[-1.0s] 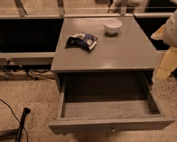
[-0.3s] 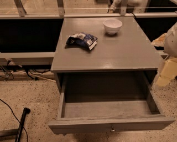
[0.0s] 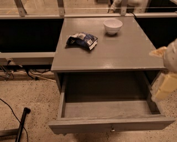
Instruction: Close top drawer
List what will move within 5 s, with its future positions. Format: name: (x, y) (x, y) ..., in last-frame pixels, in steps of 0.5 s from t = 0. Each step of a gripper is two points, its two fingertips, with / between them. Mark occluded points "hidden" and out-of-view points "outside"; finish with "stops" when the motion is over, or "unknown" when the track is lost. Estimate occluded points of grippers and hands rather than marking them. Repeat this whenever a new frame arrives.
gray wooden drawer: (109, 101) (109, 101) (109, 101) (109, 101) (109, 101) (109, 101) (109, 101) (109, 101) (109, 101) (108, 97) (108, 94)
robot gripper with yellow fingers: (149, 54)/(153, 100) (147, 88)/(148, 118) (145, 106)/(145, 123) (145, 116)/(145, 122) (143, 123)/(143, 126) (145, 135)/(145, 138) (140, 138)/(141, 140) (133, 135)/(134, 138) (125, 133)/(127, 136) (121, 127)/(122, 130) (118, 121)/(118, 124)

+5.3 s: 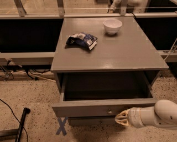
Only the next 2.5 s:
gray wooden drawer: (107, 91) (107, 89) (107, 87) (106, 81) (106, 78) (106, 78)
robot gripper with yellow fingers: (115, 117)/(115, 120) (123, 112)/(123, 114) (126, 106)/(127, 108) (125, 99)/(125, 102) (124, 95)/(124, 97) (122, 98)/(122, 100)

